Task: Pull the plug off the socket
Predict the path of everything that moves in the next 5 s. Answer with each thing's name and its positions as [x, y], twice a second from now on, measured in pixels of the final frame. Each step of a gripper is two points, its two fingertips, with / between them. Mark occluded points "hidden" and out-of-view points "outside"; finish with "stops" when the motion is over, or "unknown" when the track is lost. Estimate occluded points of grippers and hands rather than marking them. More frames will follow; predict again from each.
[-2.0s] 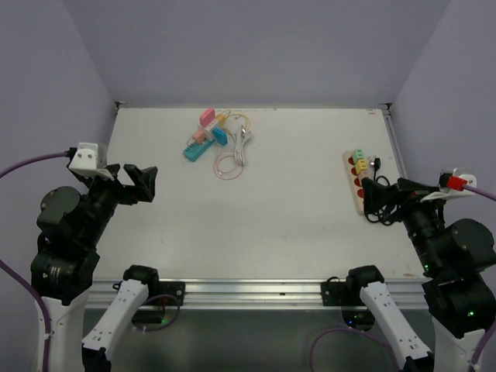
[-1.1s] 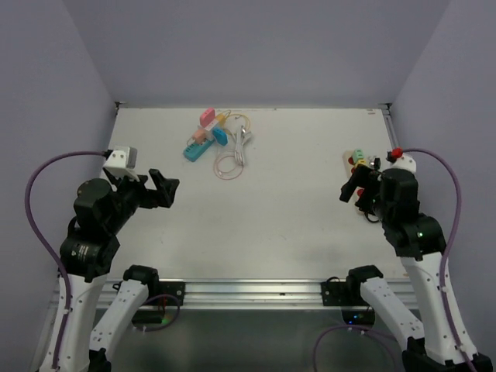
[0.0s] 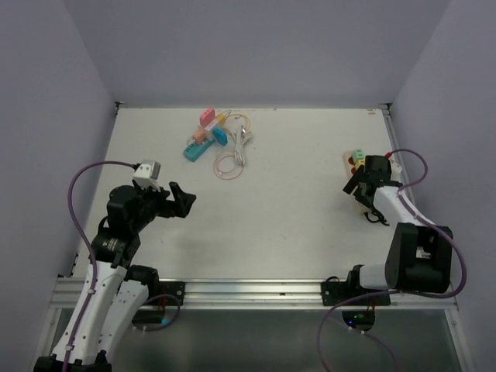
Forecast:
beige power strip with red sockets: [357, 182] hidden hidden hidden hidden hidden [266, 194] [225, 212] [220, 212] stops
dusty pink plug: hidden hidden hidden hidden hidden hidden [274, 187] [235, 208] [229, 209] stops
yellow plug: [361, 166] hidden hidden hidden hidden hidden [272, 177] [230, 197] [225, 198] stops
green plug: [358, 156] hidden [363, 156] hidden hidden [343, 157] [268, 167] [225, 185] [220, 187] stops
robot's left gripper: [171, 192]/[195, 196] [170, 192]/[194, 195] [169, 192]/[193, 194] [169, 192]/[193, 194] [169, 192]/[193, 194] [162, 193]/[187, 191] [170, 205]/[192, 198] [190, 222]/[206, 211] [211, 229]/[226, 220] [220, 227]/[226, 223] [220, 228]/[226, 224]
robot's right gripper: [351, 193]/[374, 207] [346, 193]/[367, 202] [331, 195]/[355, 201] [339, 198]/[362, 207] [345, 203]/[358, 207] [321, 202]/[334, 204] [263, 222]/[275, 220] [227, 241]/[238, 239] [222, 242]/[233, 240] [222, 242]/[233, 240] [217, 242]/[239, 238]

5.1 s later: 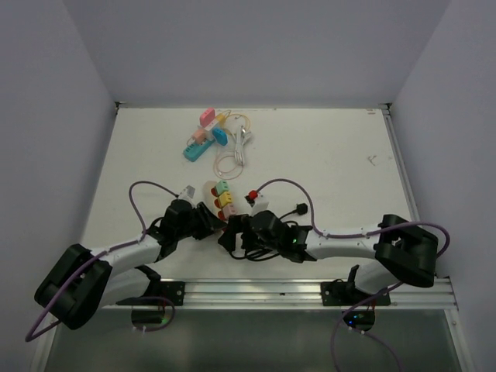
beige power strip with red sockets: [221, 212] [219, 218] [219, 218] [219, 218] [220, 218] [223, 219] [226, 220] [229, 218] [216, 211] [217, 210] [220, 211]
dusty pink plug: [229, 211] [228, 213] [227, 214] [227, 214] [230, 215] [233, 217] [237, 219] [240, 216] [275, 196] [311, 186] [316, 193]
yellow plug: [226, 199] [226, 201] [226, 202] [226, 202] [228, 202] [232, 203] [236, 205] [237, 202] [221, 196] [225, 196] [228, 197]
green plug: [222, 188] [223, 189] [224, 190] [223, 190] [226, 190] [230, 191] [235, 192] [237, 191] [217, 185] [223, 184] [227, 186]
robot's right gripper: [219, 240]/[241, 235] [226, 207]/[245, 207] [223, 215]/[233, 215] [224, 216]/[230, 216] [225, 216]/[230, 217] [233, 217]/[238, 218] [235, 218]/[239, 219] [240, 214]/[245, 215] [267, 201]/[272, 203] [308, 186]/[312, 189] [310, 185]/[326, 199]

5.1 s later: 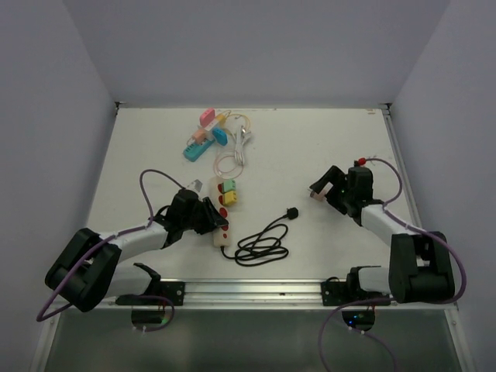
beige power strip with red sockets: [221, 212] [221, 212] [221, 212] [222, 212] [223, 214] [229, 217] [234, 215] [231, 218] stops
yellow plug: [229, 198] [230, 198] [230, 199] [230, 199] [232, 201] [241, 205] [246, 202] [243, 205] [241, 207] [242, 208] [247, 206]
green plug: [229, 186] [229, 186] [230, 187] [230, 187] [232, 188] [241, 192] [247, 189] [244, 192] [241, 194] [241, 195] [236, 194]
robot's left gripper: [221, 226]/[227, 223] [221, 226]/[228, 223] [222, 226]/[228, 224] [222, 226]/[228, 224] [222, 228]/[229, 225] [227, 232]/[233, 229] [232, 229]/[238, 225] [227, 232]/[235, 229] [225, 224]/[240, 218] [230, 220]/[236, 218] [231, 225]/[237, 221]
robot's right gripper: [311, 186]/[329, 200] [267, 191]/[285, 197] [228, 196]/[245, 199] [227, 199]/[236, 201] [232, 200]/[237, 202] [241, 203]/[245, 205] [246, 200]/[250, 202] [241, 205]/[245, 207] [239, 207]/[243, 208] [239, 207]/[243, 208] [247, 210]/[251, 211]

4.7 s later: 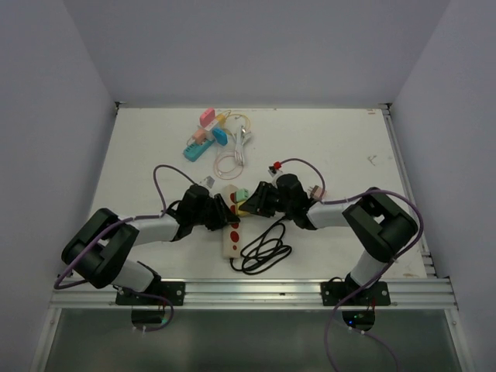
yellow plug: [243, 208] [250, 204] [283, 187] [290, 183] hidden hidden hidden hidden [297, 189] hidden hidden
green plug: [242, 195] [232, 193] [232, 194] [233, 194] [233, 195] [233, 196] [234, 197] [235, 199] [236, 199] [243, 202] [248, 202]
robot's right gripper: [240, 208]/[244, 209] [250, 204]/[254, 205] [290, 182]/[294, 185] [288, 181]/[299, 189] [286, 172]/[304, 181] [236, 189]/[254, 194] [229, 197]/[237, 199] [230, 198]/[234, 200] [231, 197]/[235, 199] [239, 199]/[243, 201] [244, 201]/[248, 203]

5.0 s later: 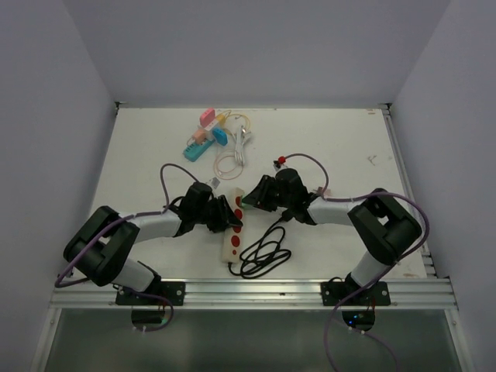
beige power strip with red sockets: [234, 226] [229, 216] [226, 217] [226, 220] [230, 223] [232, 223] [230, 224] [230, 224] [230, 224] [217, 219] [163, 207]
green plug: [248, 202] [245, 196] [285, 183] [299, 201] [302, 204] stops
robot's left gripper: [233, 226]/[239, 223] [227, 218]/[234, 215] [224, 218]/[231, 215] [226, 221]/[232, 218] [231, 224]/[237, 222] [227, 221]/[246, 217] [206, 210]/[230, 212] [262, 235]/[281, 257] [268, 247]/[274, 254] [235, 224]/[238, 225] [181, 206]/[184, 205]
robot's right gripper: [243, 200]/[248, 202] [243, 195]/[248, 197] [284, 182]/[288, 185] [296, 199]/[301, 202] [296, 198]/[305, 206] [306, 192]/[324, 201] [314, 198]/[335, 205] [319, 200]/[340, 205] stops

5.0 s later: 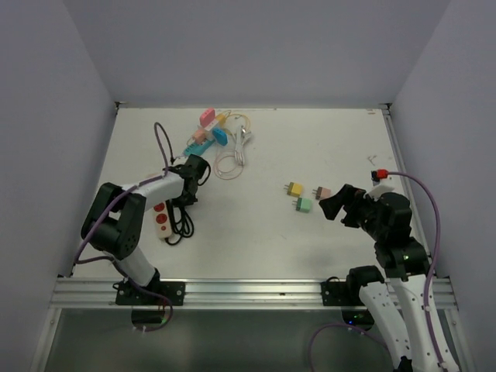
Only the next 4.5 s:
beige power strip with red sockets: [159, 206] [137, 208] stops
teal power strip with adapters: [205, 142] [205, 142] [205, 142] [205, 142] [206, 142] [213, 152] [227, 180] [243, 200] [247, 201] [248, 202]
robot's left gripper: [178, 205]/[181, 205] [143, 199]/[160, 194] [156, 170]/[182, 164] [173, 160]/[195, 160] [185, 155]/[199, 156] [196, 166]/[208, 168] [209, 200]/[222, 201] [228, 227]/[250, 230] [226, 225]/[251, 228] [218, 218]/[237, 217]
robot's right gripper: [321, 201]/[344, 206] [314, 205]/[335, 207] [310, 209]/[332, 209] [307, 211]/[328, 210] [306, 211]/[327, 211] [306, 215]/[326, 214] [305, 222]/[324, 221] [303, 224]/[322, 224] [296, 216]/[316, 217] [273, 212]/[295, 210]

